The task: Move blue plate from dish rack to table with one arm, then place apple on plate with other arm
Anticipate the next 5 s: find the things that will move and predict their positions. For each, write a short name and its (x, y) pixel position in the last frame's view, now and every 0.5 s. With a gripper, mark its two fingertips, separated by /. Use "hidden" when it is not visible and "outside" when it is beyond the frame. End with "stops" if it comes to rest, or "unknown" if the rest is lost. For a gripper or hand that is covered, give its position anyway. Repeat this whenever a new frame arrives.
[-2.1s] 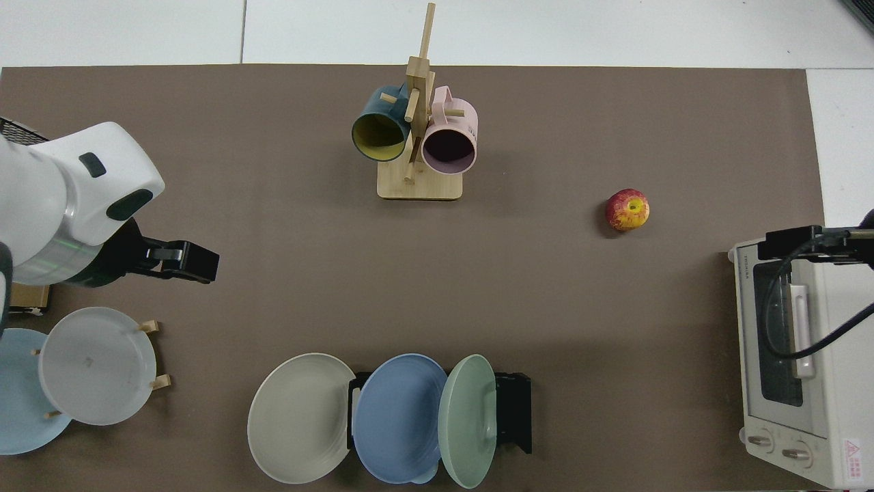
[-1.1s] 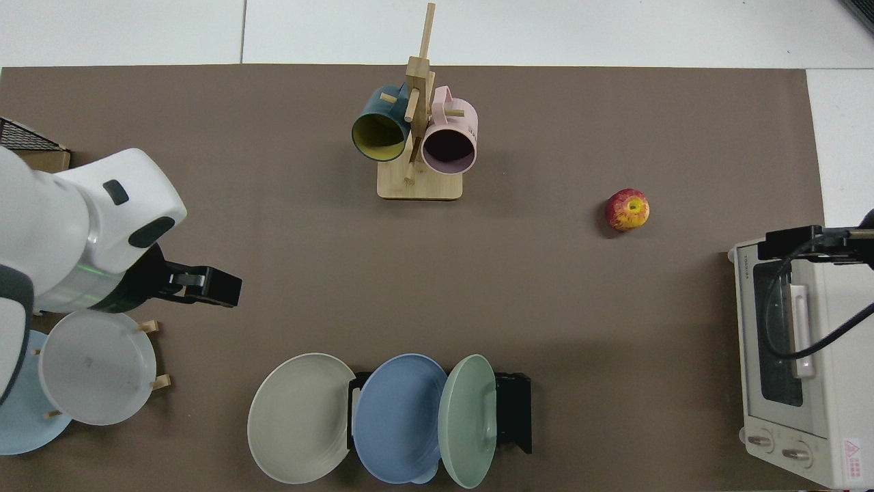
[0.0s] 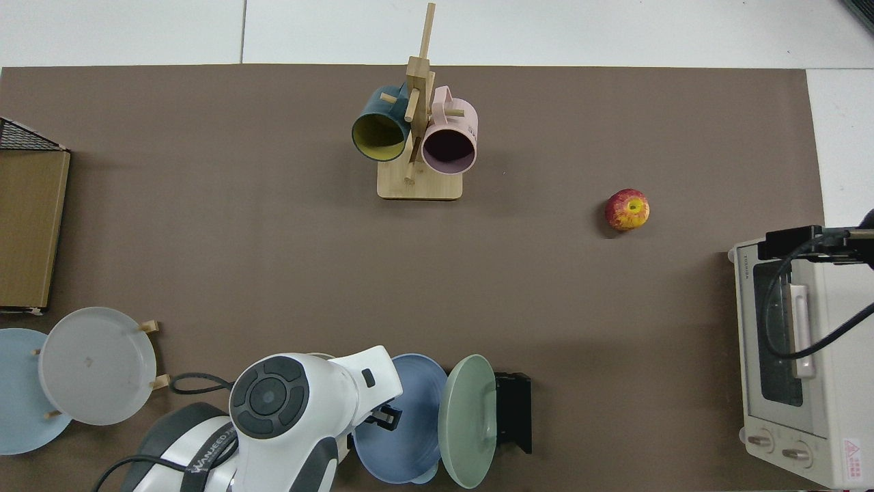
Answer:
blue plate: (400, 418) (403, 420) (393, 407) (364, 351) (358, 289) (374, 271) (401, 269) (424, 271) stops
robot's left gripper: (386, 411)/(344, 395) (384, 416)/(372, 411) (375, 409)/(368, 407) (334, 350)/(326, 348) (338, 290)/(332, 289) (348, 274)/(343, 274) (368, 272)/(362, 273) (380, 268)/(361, 270) (333, 267)/(282, 259) (253, 268)/(185, 257) (200, 252)/(121, 239)
robot's right gripper: (834, 257)/(763, 252) (834, 257)/(763, 252) (834, 257)/(763, 252) (834, 257)/(763, 252) (834, 257)/(763, 252) (834, 257)/(763, 252) (833, 257)/(763, 252) (843, 258)/(773, 252) (817, 246)/(750, 242) (730, 198)/(675, 196) (659, 191)/(609, 194)

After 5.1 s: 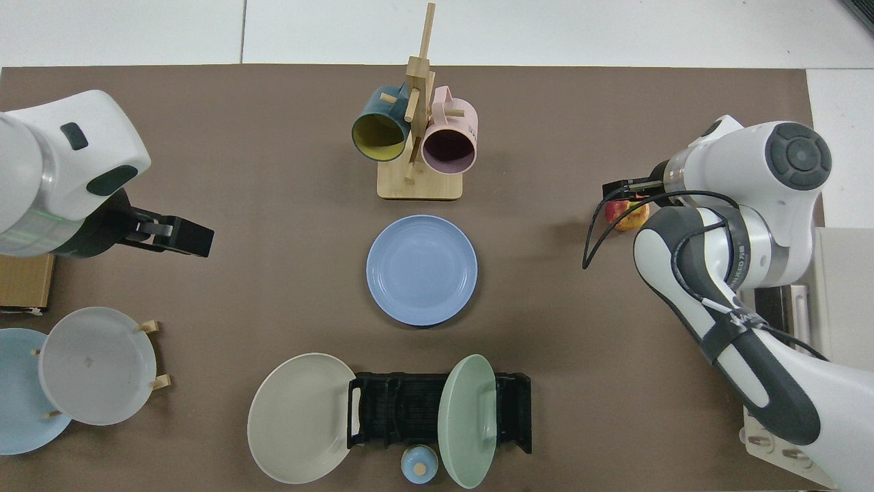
red and yellow apple: (627, 210) (627, 210) (627, 210) (627, 210) (627, 209) (577, 190) (480, 207) (420, 239) (407, 253) (415, 272) (415, 272)
robot's left gripper: (202, 248)/(123, 235) (193, 247)/(112, 235) (174, 264)/(89, 257) stops
robot's right gripper: (658, 193)/(608, 196) (660, 195)/(613, 200) (646, 200)/(600, 206) (648, 207)/(603, 213) (638, 207)/(605, 212) (604, 181)/(568, 177) (504, 208)/(466, 200) (420, 250)/(383, 244) (424, 272)/(389, 267) (432, 274)/(397, 268) (448, 258)/(401, 247)

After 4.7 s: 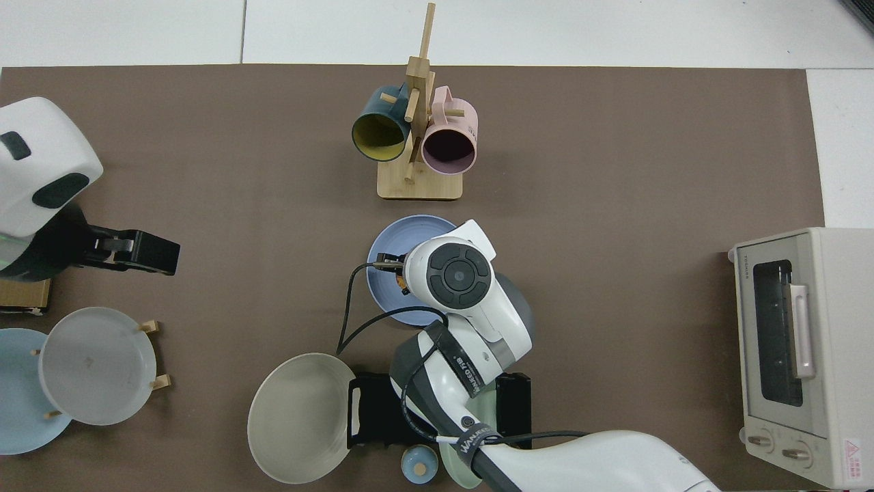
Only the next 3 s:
robot's right gripper: (441, 272)/(395, 264) (475, 230)/(427, 214) (599, 210)/(545, 196) (731, 229)/(667, 225) (767, 240)/(701, 238) (793, 239)/(725, 236) (790, 228)/(723, 238)

